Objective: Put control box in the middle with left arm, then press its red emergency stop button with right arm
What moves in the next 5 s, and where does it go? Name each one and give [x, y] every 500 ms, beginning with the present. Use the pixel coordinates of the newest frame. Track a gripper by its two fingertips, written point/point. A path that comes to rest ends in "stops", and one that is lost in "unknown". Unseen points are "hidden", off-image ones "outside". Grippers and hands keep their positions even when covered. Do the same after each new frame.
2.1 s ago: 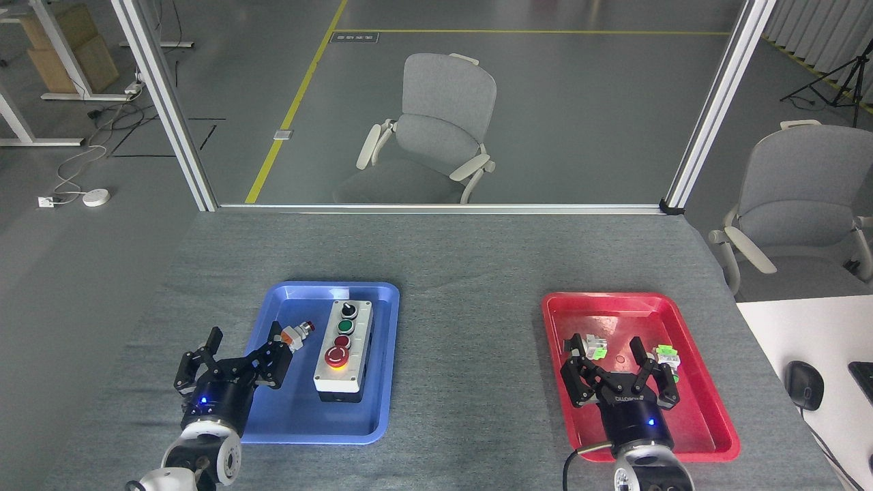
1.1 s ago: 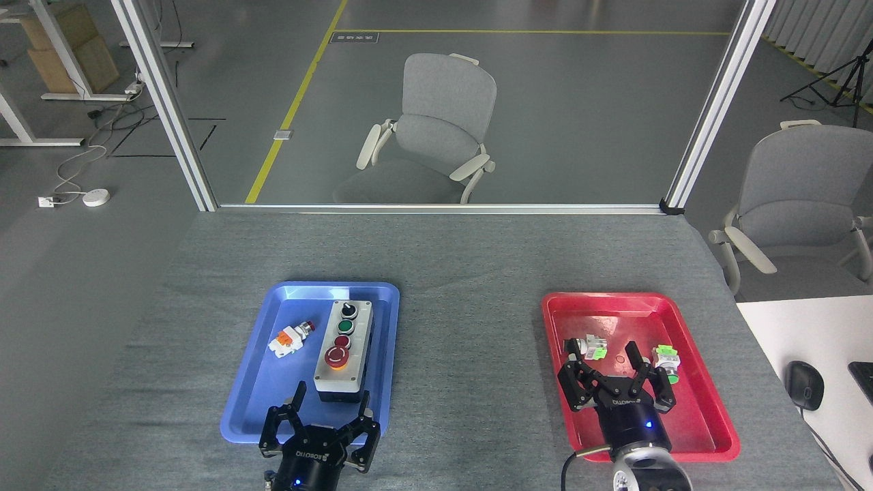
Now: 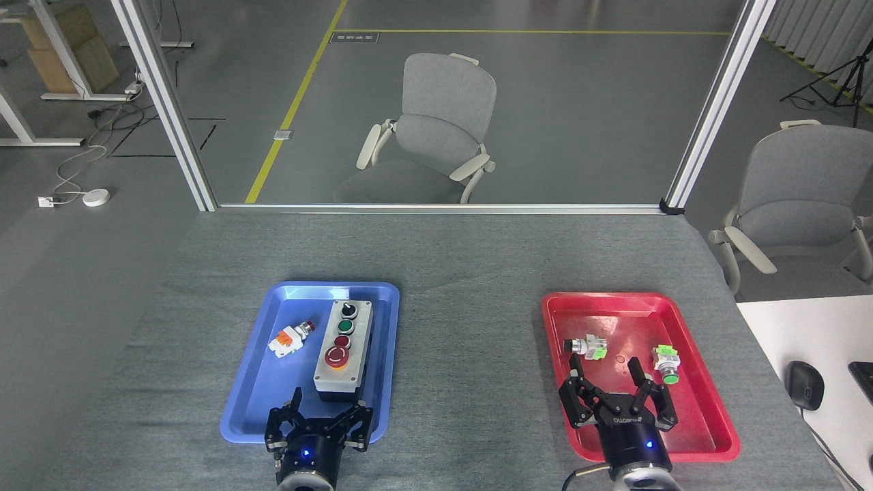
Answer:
grey control box with buttons: [344, 351] [344, 351] [342, 348] [340, 339] [353, 314] [402, 311] [442, 324] [461, 339] [479, 356] [474, 358] [450, 355]
robot's left gripper: [298, 391]/[352, 389] [305, 388]/[357, 386] [305, 368]/[355, 367] [328, 357]/[342, 356] [334, 312]/[334, 312] [377, 308]/[377, 308] [462, 347]/[462, 347] [457, 332]/[457, 332] [460, 377]/[460, 377] [437, 366]/[475, 394] [399, 356]/[439, 385]
robot's right gripper: [628, 359]/[575, 356] [642, 360]/[586, 356] [638, 342]/[581, 339] [633, 344]/[576, 342] [634, 343]/[578, 342] [634, 344]/[577, 343] [636, 346]/[579, 345] stops

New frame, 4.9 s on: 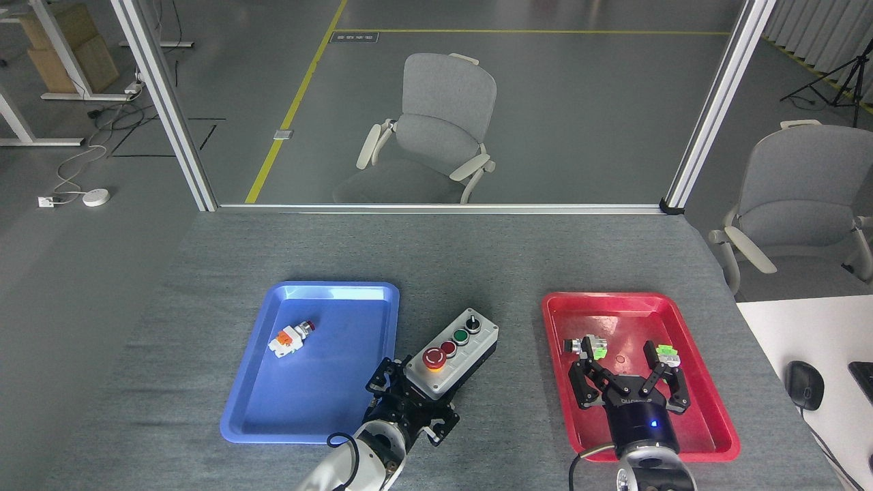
robot's left gripper: [409, 358]/[448, 387] [361, 375]/[404, 406] [260, 332]/[314, 345] [197, 313]/[252, 305] [197, 309]/[251, 300] [200, 308]/[254, 299] [237, 335]/[288, 326] [243, 344]/[294, 334] stops
robot's right gripper: [643, 344]/[587, 341] [634, 342]/[582, 341] [573, 335]/[564, 335] [507, 337]/[507, 337] [456, 322]/[456, 322] [430, 339]/[430, 339] [426, 352]/[426, 352] [431, 356]/[431, 356] [486, 316]/[486, 316] [638, 366]/[589, 364] [715, 382]/[662, 376]

